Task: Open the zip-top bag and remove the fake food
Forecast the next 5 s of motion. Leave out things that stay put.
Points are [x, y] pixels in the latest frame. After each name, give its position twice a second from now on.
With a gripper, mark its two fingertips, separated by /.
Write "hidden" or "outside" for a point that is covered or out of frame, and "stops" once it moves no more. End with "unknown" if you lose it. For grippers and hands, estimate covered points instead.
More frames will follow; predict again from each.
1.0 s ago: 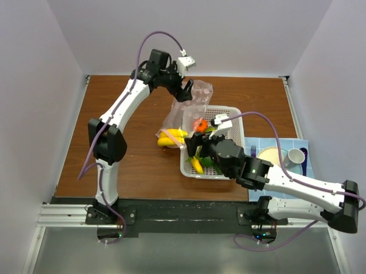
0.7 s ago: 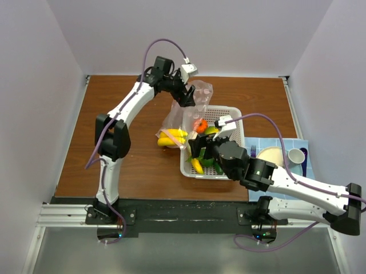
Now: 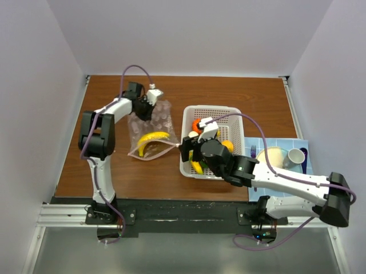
clear zip-top bag: [152, 132] [128, 148] [122, 152] [122, 152] [122, 152] [122, 152] [122, 152] [118, 148] [119, 143] [122, 152] [123, 160]
yellow fake banana bunch: [152, 141] [140, 151] [132, 151] [132, 151] [132, 150] [132, 150] [132, 149] [139, 143] [149, 139] [169, 114] [204, 121]
robot's left gripper: [152, 119]/[152, 119] [124, 136]/[124, 136] [113, 143]/[113, 143] [113, 142]/[113, 142] [113, 141]/[113, 141] [113, 141]/[113, 141] [113, 142]/[113, 142] [107, 139]/[107, 139] [109, 141]/[109, 141] [105, 146]/[105, 146] [101, 121]/[116, 127]
robot's right gripper: [179, 146]/[197, 141] [142, 164]/[158, 156] [130, 174]/[142, 164] [135, 173]/[143, 164] [135, 168]/[144, 159] [130, 171]/[139, 162] [129, 169]/[133, 165] [141, 160]/[142, 159] [153, 155]/[155, 155] [164, 132]/[166, 132] [208, 136]/[211, 136]

